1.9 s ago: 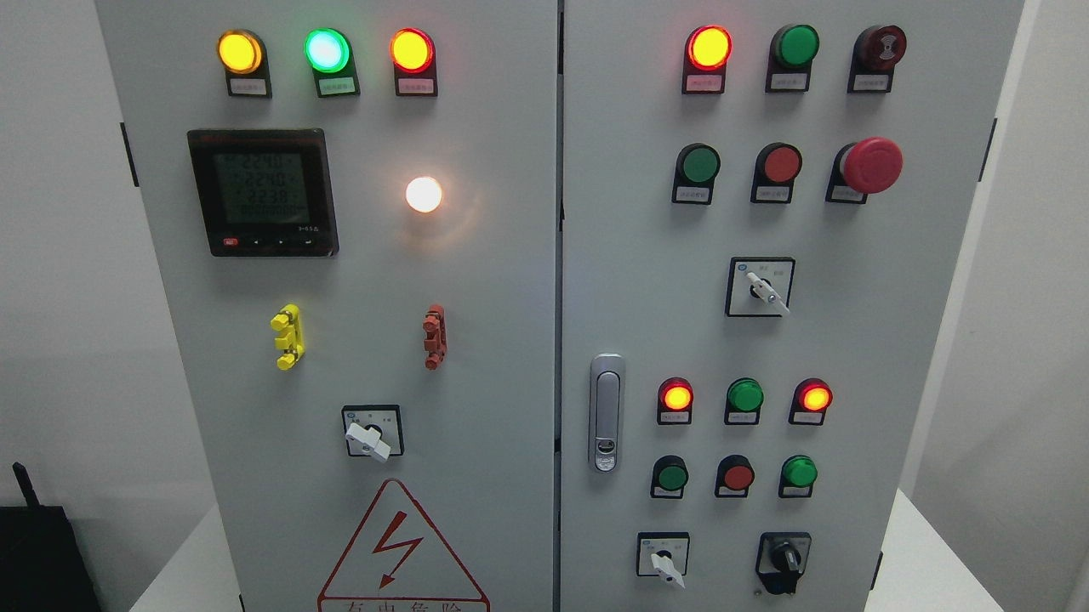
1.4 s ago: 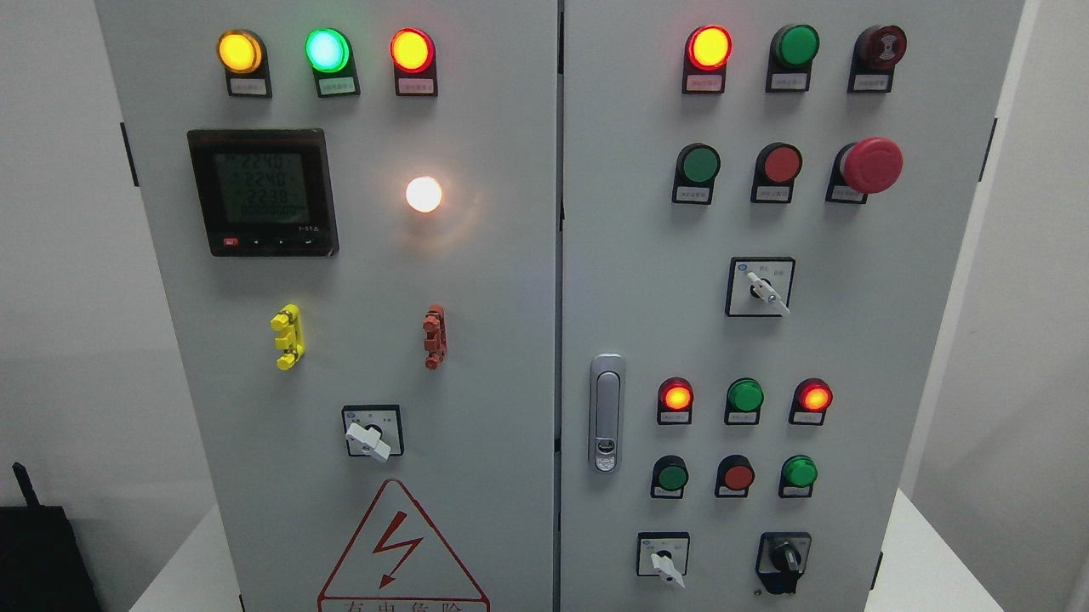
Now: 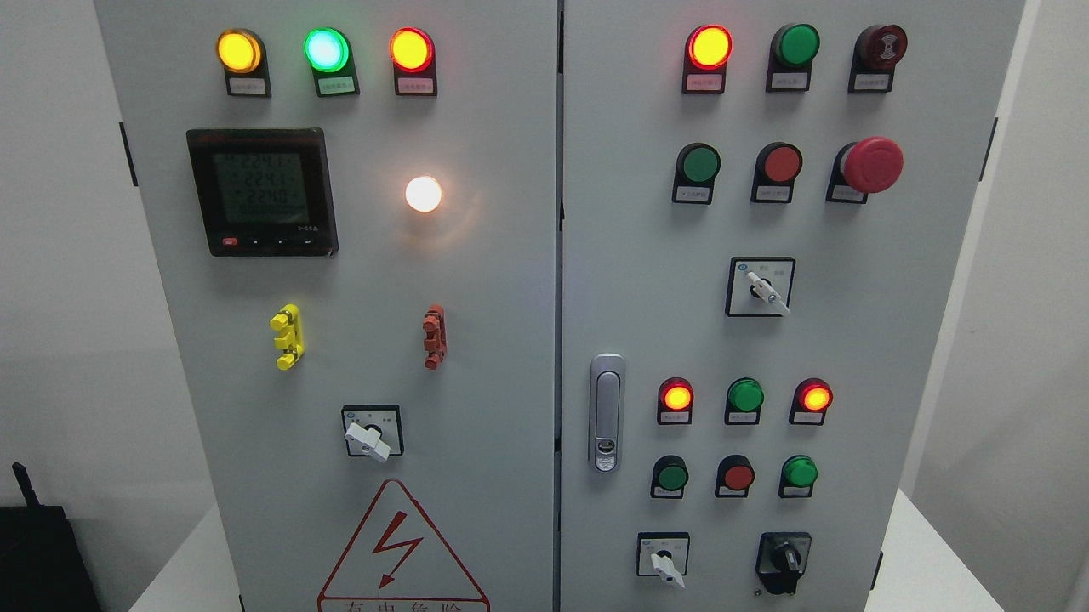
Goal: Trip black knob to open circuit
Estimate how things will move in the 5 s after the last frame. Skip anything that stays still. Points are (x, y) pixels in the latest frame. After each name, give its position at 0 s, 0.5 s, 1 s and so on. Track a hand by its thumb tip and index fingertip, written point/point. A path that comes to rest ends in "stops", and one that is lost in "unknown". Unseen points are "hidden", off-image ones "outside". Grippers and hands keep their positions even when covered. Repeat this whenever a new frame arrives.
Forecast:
robot hand: outside outside outside (812, 610)/(808, 580) (808, 610)/(804, 580) (804, 610)/(801, 581) (800, 610)/(797, 583) (794, 610)/(790, 584) (787, 610)/(784, 585) stops

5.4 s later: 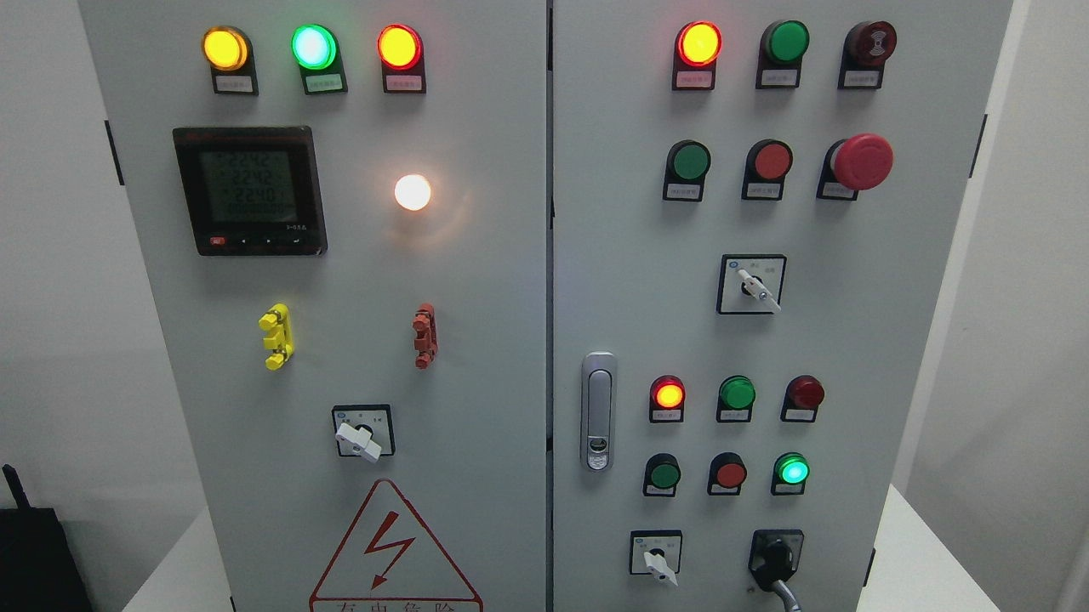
robot hand: (779, 610)/(776, 585) (780, 610)/(776, 585) (781, 610)/(778, 585) (784, 610)/(781, 585) (789, 610)/(785, 584) (801, 610)/(797, 581) (807, 610)/(803, 583) (816, 610)/(813, 594) outside outside outside

